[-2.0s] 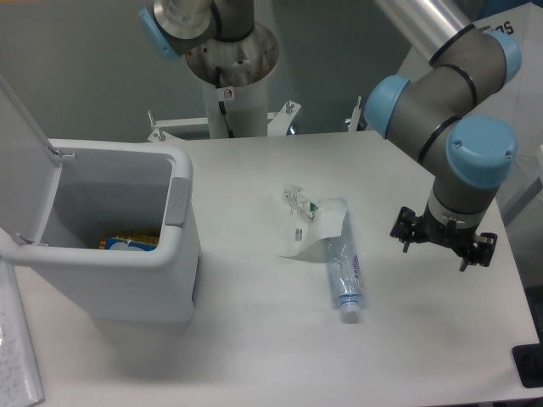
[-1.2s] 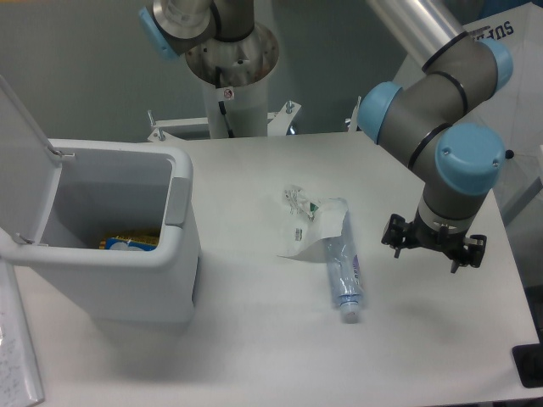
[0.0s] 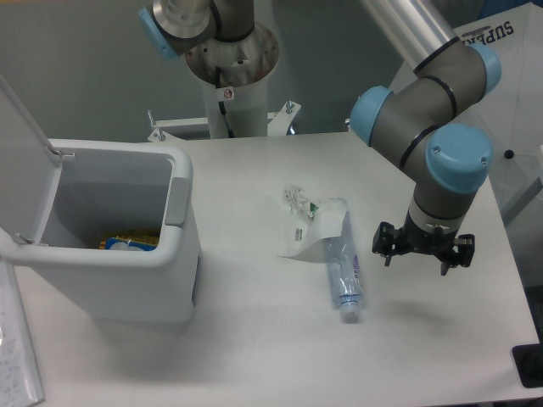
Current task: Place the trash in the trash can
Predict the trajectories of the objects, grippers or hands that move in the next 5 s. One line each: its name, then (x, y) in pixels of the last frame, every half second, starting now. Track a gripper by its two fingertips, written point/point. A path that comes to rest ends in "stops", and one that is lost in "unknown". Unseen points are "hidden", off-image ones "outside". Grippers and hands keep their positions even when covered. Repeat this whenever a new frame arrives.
clear plastic bottle: (343, 260) (343, 260) (343, 260) (343, 260) (343, 260) hidden hidden (352, 255) (357, 245) (324, 233) (253, 182)
white plastic wrapper: (309, 222) (309, 222) (309, 222) (309, 222) (309, 222) (308, 223) (306, 225) (302, 227) (297, 228) stops
gripper: (444, 271)/(391, 262) (403, 262)/(355, 253) (389, 278)/(341, 273) (395, 305)/(346, 306) (390, 312)/(343, 315) (367, 312)/(330, 312) (348, 311)/(345, 311) (377, 311)/(374, 311) (383, 288)/(382, 288) (341, 262)/(341, 262) (256, 175)/(255, 175)

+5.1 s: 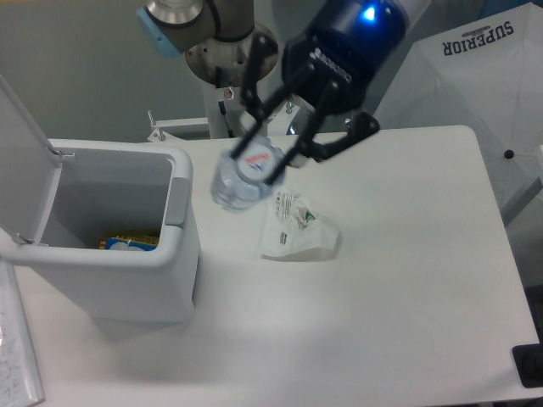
clear plastic bottle: (244, 176) (177, 161) (123, 164) (98, 182) (94, 207) (110, 226) (125, 244) (132, 253) stops
gripper: (247, 168)/(247, 168) (171, 134)/(170, 134) (86, 138)/(86, 137) (70, 154)/(68, 151) (63, 194)/(52, 173) (130, 211)/(93, 153) (277, 212)/(224, 167) (381, 256)/(329, 231) (354, 261)/(306, 247) (328, 234)/(286, 221) (336, 224)/(294, 213)

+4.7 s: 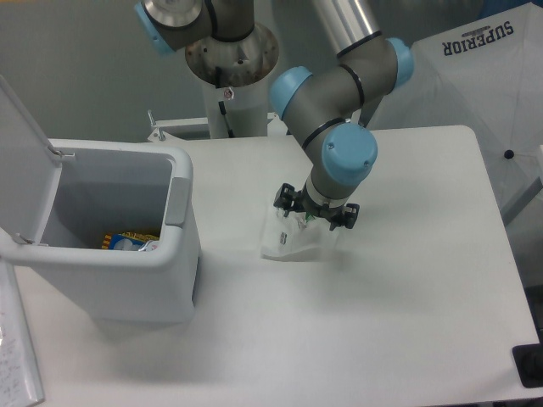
white plastic wrapper: (297, 228) (297, 228) (289, 223) (285, 225) (293, 235) (303, 240) (232, 197) (152, 166) (106, 185) (112, 216) (109, 227)
gripper: (331, 223)/(289, 211) (336, 228)/(295, 218) (311, 231)/(305, 230) (308, 232)/(308, 232) (316, 243)/(316, 243) (343, 255)/(343, 255) (300, 209)/(300, 209) (166, 174)/(166, 174) (149, 201)/(128, 188) (190, 206)/(131, 172) (347, 254)/(286, 234)

